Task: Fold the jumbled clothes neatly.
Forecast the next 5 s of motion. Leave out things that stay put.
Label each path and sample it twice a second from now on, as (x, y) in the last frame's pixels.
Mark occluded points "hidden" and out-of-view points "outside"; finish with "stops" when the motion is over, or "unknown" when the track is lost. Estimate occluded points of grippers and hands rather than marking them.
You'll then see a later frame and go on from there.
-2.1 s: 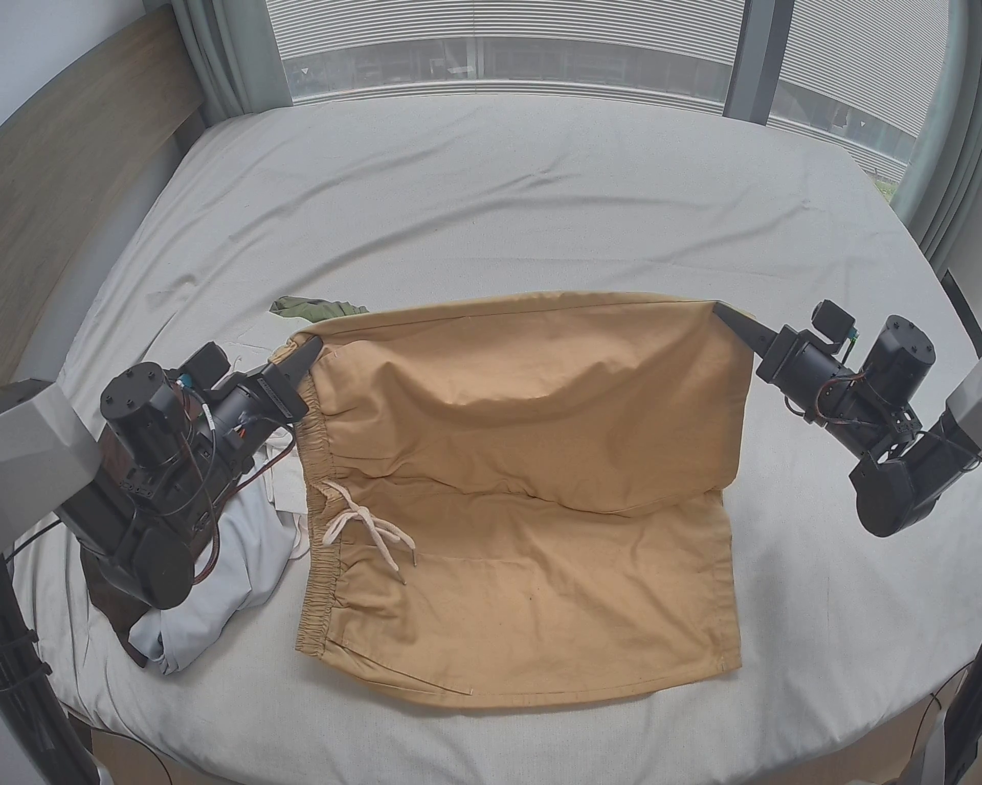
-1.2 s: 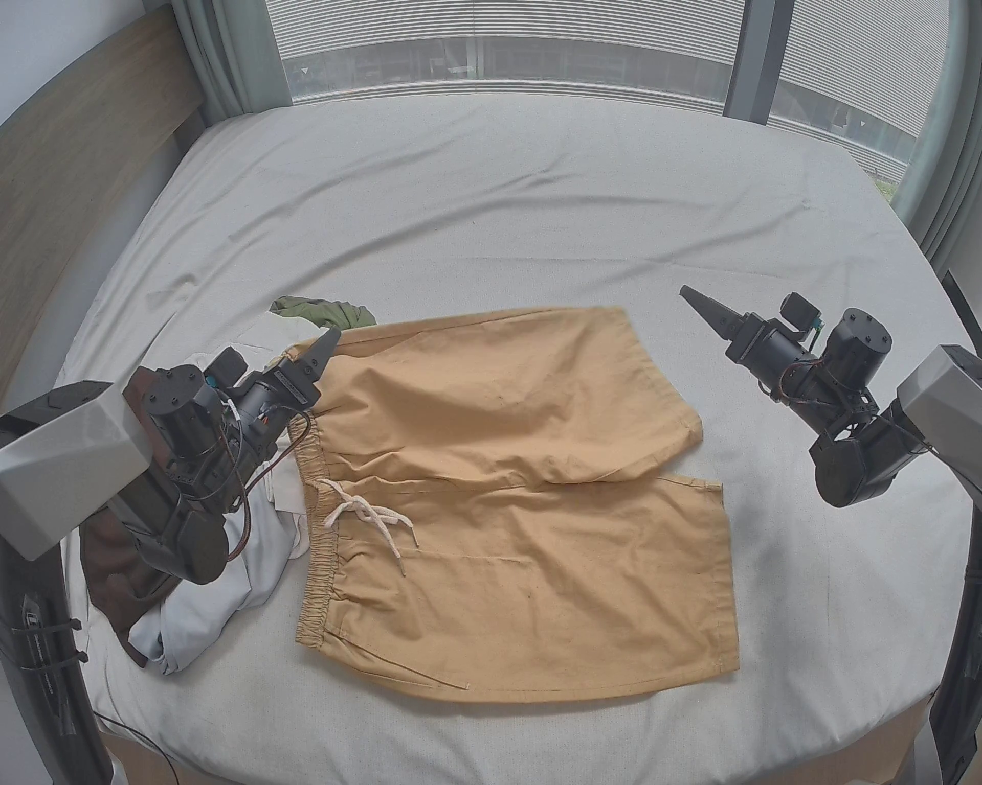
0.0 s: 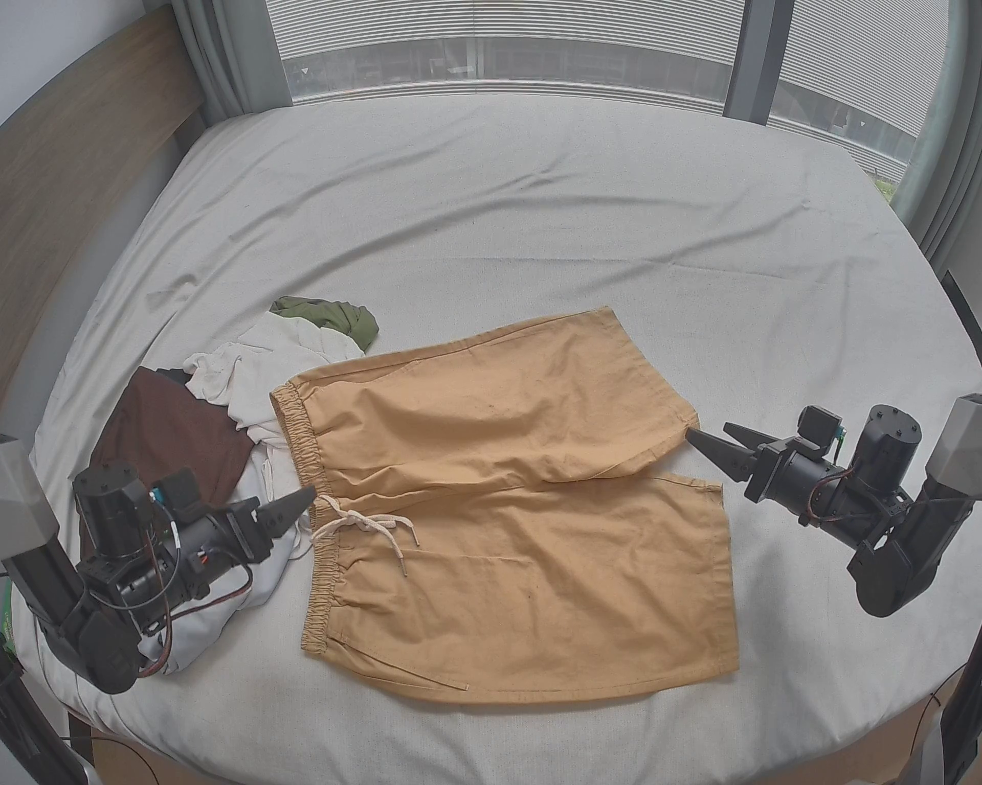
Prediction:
robot's left gripper: (269, 518) (286, 596) (292, 643) (298, 650) (302, 650) (299, 646) (311, 655) (313, 648) (311, 634) (317, 640) (318, 645)
robot's right gripper: (727, 441) (723, 465) (721, 467) (717, 470) (717, 471) (717, 472) (716, 473) (714, 476) (713, 530) (734, 602) (748, 660)

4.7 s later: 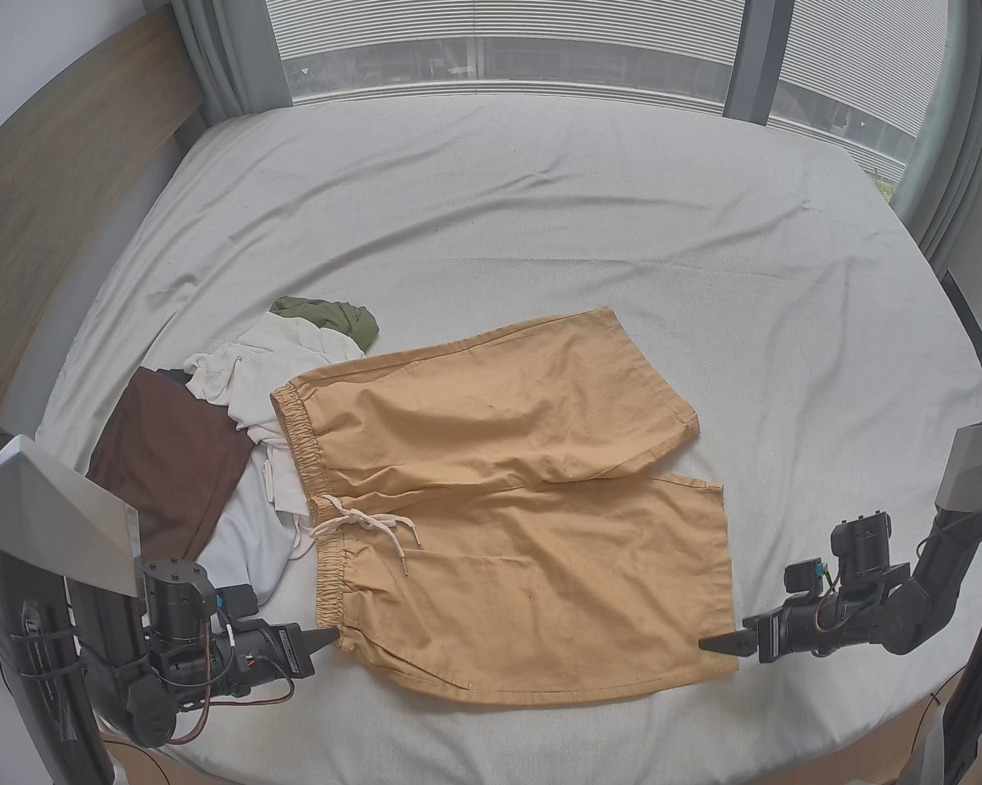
tan drawstring shorts: (509, 511) (509, 511) (509, 511) (510, 511) (511, 513) (508, 508) (504, 492) (503, 465) (511, 446) (516, 436) (516, 431)
robot's left gripper: (318, 642) (318, 646) (319, 646) (319, 646) (318, 660) (319, 645) (307, 598) (297, 534) (284, 492) (279, 482) (280, 483)
robot's right gripper: (741, 640) (746, 656) (736, 665) (732, 668) (732, 674) (728, 626) (732, 571) (734, 518) (731, 442) (718, 386) (710, 363)

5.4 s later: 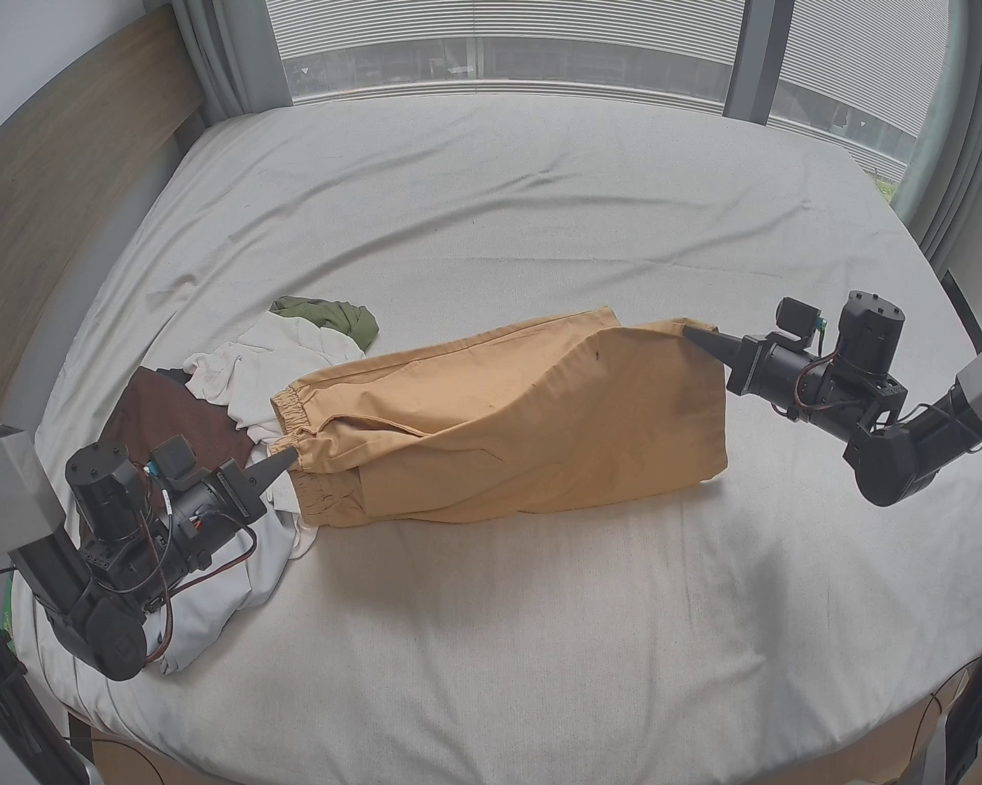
tan drawstring shorts: (519, 423) (522, 409) (517, 407) (513, 408) (509, 409) (500, 417) stops
robot's left gripper: (274, 465) (265, 453) (259, 441) (264, 425) (268, 424) (251, 399) (258, 415) (275, 467) (277, 480) stops
robot's right gripper: (705, 332) (680, 292) (657, 288) (651, 273) (638, 279) (645, 264) (664, 334) (686, 421) (688, 460) (670, 469) (629, 457)

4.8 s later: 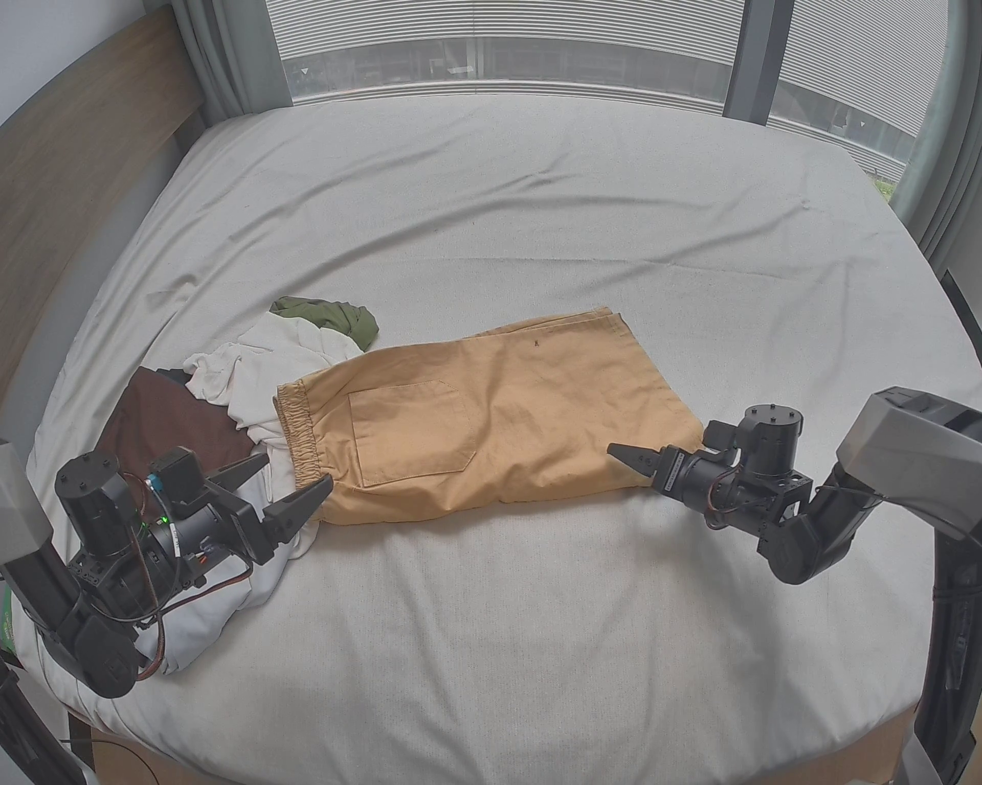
tan drawstring shorts: (494, 420) (494, 420) (495, 423) (501, 433) (519, 455) (550, 492) (565, 510) (569, 515) (572, 519) stops
robot's left gripper: (276, 482) (274, 480) (273, 479) (273, 477) (273, 478) (274, 481) (275, 483) (275, 483) (274, 481) (277, 490) (302, 527)
robot's right gripper: (643, 464) (621, 459) (624, 466) (637, 479) (660, 511) (697, 568) (707, 585) (714, 595) (720, 623) (682, 651) (633, 582)

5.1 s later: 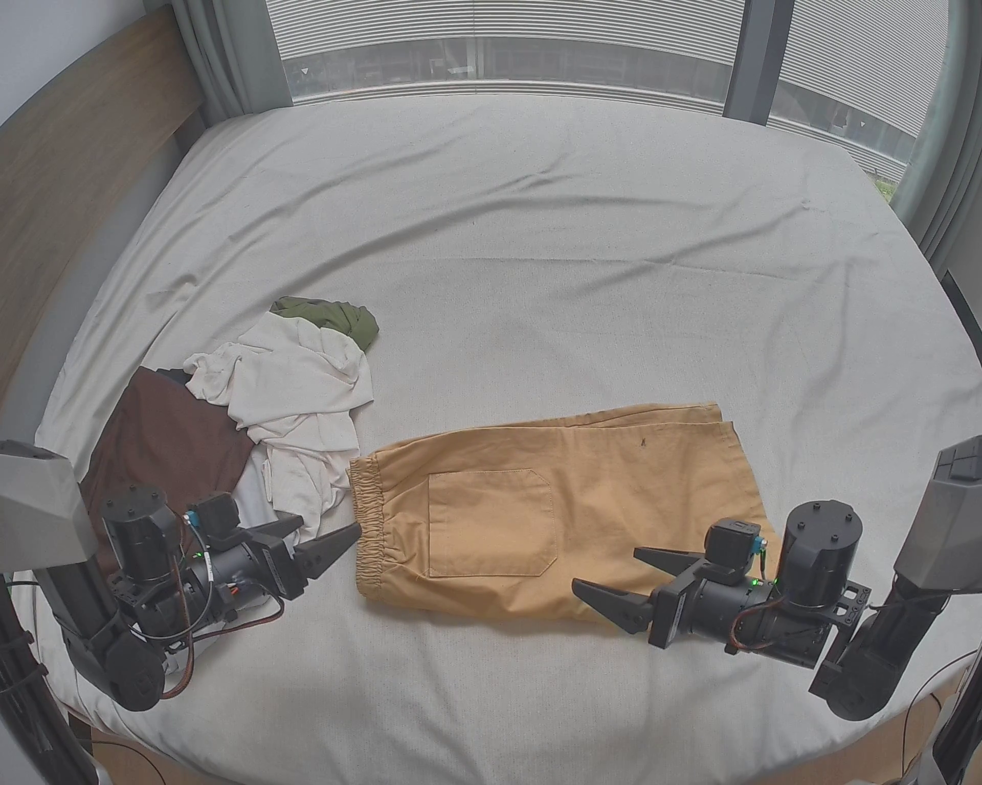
tan drawstring shorts: (574, 521) (574, 521) (574, 521) (574, 521) (574, 521) (574, 521) (571, 521) (534, 526) (504, 528) (492, 528) (516, 525)
robot's left gripper: (311, 538) (332, 555) (356, 563) (382, 558) (397, 543) (390, 527) (387, 531) (330, 526) (285, 507) (298, 499) (375, 499)
robot's right gripper: (628, 570) (636, 546) (646, 532) (654, 522) (656, 520) (656, 519) (654, 521) (652, 530) (649, 536) (643, 542) (651, 538)

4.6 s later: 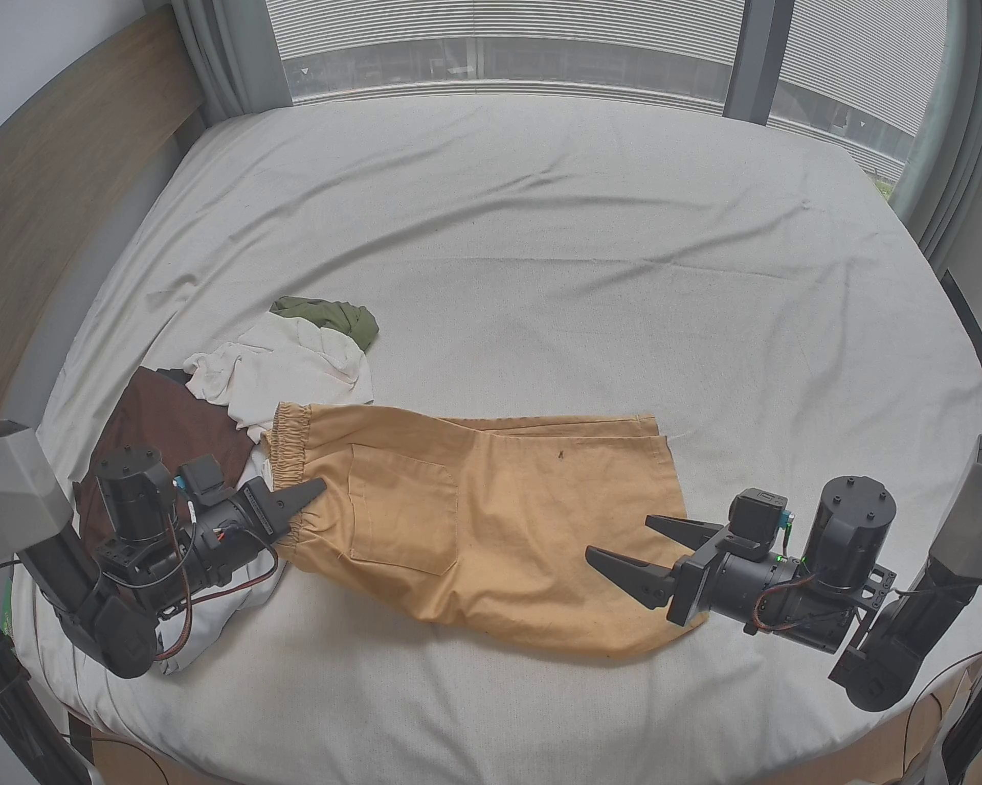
tan drawstring shorts: (489, 527) (522, 524) (557, 526) (583, 529) (588, 534) stops
robot's left gripper: (308, 498) (391, 498) (453, 488) (524, 489) (551, 514) (551, 538) (532, 518) (441, 473) (352, 441) (349, 486) (350, 557)
robot's right gripper: (643, 543) (655, 533) (694, 473) (708, 439) (716, 423) (715, 423) (712, 430) (702, 445) (686, 463) (700, 492) (703, 574)

